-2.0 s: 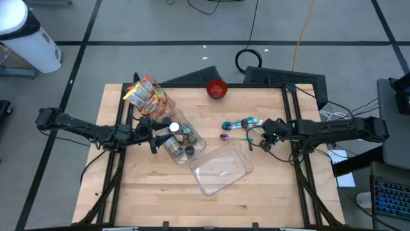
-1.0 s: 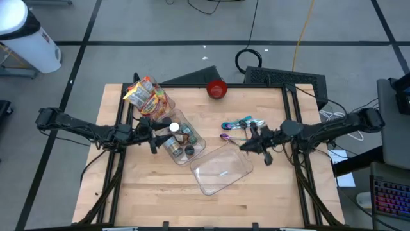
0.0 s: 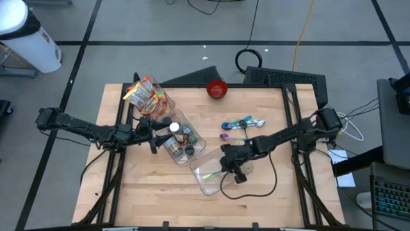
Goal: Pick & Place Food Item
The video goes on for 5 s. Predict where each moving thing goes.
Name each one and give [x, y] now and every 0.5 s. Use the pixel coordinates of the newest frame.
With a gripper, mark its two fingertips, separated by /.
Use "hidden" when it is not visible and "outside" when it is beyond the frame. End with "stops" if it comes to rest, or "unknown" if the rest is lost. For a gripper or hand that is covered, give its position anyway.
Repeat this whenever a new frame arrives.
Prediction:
iridescent spoon with green handle: [218, 173] [213, 176] [210, 179] [212, 174] [213, 171] stops
robot's right gripper: [223, 171]/[223, 171] [217, 173]/[217, 173] [213, 178]/[213, 178] [214, 174]/[214, 174] [220, 171]/[220, 170] [222, 171]/[220, 164] [238, 143]/[239, 137] [247, 133]/[251, 127] [243, 136]/[247, 131] [245, 132]/[246, 131] [244, 131]/[244, 131]

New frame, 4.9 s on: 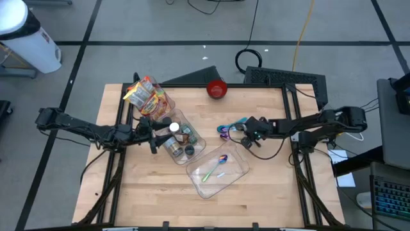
black spoon: [249, 135] [244, 126] [234, 134] [235, 146] [235, 159] [226, 167] [225, 169] [222, 171] [219, 174] stops
robot's right gripper: [245, 133]/[245, 132] [241, 124]/[241, 124] [231, 132]/[231, 132] [233, 155]/[233, 155] [231, 163]/[231, 163] [219, 173]/[218, 172] [221, 174]/[221, 173] [222, 176]/[220, 171] [230, 163]/[226, 157] [237, 134]/[238, 127] [240, 142]/[241, 137]

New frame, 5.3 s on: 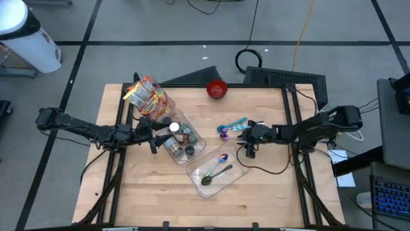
purple spoon with blue handle: [236, 138] [236, 138] [236, 138] [237, 135] [237, 130] [236, 139] [234, 157] [221, 170] [215, 176] stops
robot's right gripper: [237, 143]/[237, 137] [237, 141]/[238, 138] [242, 140]/[242, 140] [238, 135]/[238, 135] [235, 128]/[235, 128] [230, 133]/[230, 133] [231, 154]/[231, 154] [218, 171]/[218, 171] stops

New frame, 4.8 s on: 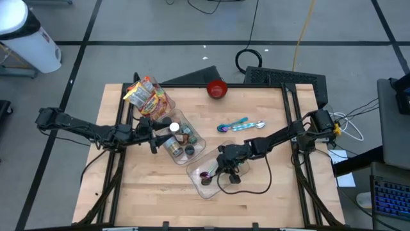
robot's right gripper: [216, 173]/[216, 173] [216, 173]/[215, 172] [216, 174]/[214, 170] [231, 160]/[229, 155] [245, 132]/[246, 128] [249, 132]/[251, 125] [247, 133]/[248, 127] [246, 130]/[248, 124] [250, 137]/[251, 132] [253, 137]/[253, 136] [244, 131]/[244, 131]

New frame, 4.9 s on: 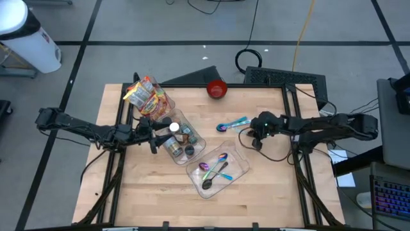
silver spoon with patterned handle: [250, 130] [239, 131] [233, 145] [227, 159] [221, 173] stops
robot's right gripper: [248, 134]/[248, 134] [236, 131]/[236, 131] [237, 154]/[236, 154] [228, 166]/[228, 166] [222, 174]/[222, 173] [221, 174]/[221, 174] [218, 176]/[217, 173] [226, 162]/[225, 158] [233, 133]/[233, 130] [241, 108]/[242, 107] [237, 101]/[237, 100]

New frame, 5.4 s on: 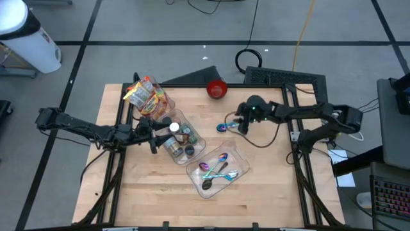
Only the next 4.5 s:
teal plastic spoon: [231, 124] [231, 124] [234, 125] [234, 125] [234, 125] [235, 123] [235, 121] [231, 121] [225, 146] [222, 161]
robot's right gripper: [233, 118]/[235, 114] [235, 128]/[236, 123] [242, 133]/[244, 129] [238, 123]/[240, 119] [237, 124]/[238, 120] [246, 126]/[246, 124] [243, 120]/[243, 120] [234, 119]/[234, 119] [225, 147]/[224, 146] [224, 164]/[223, 163]

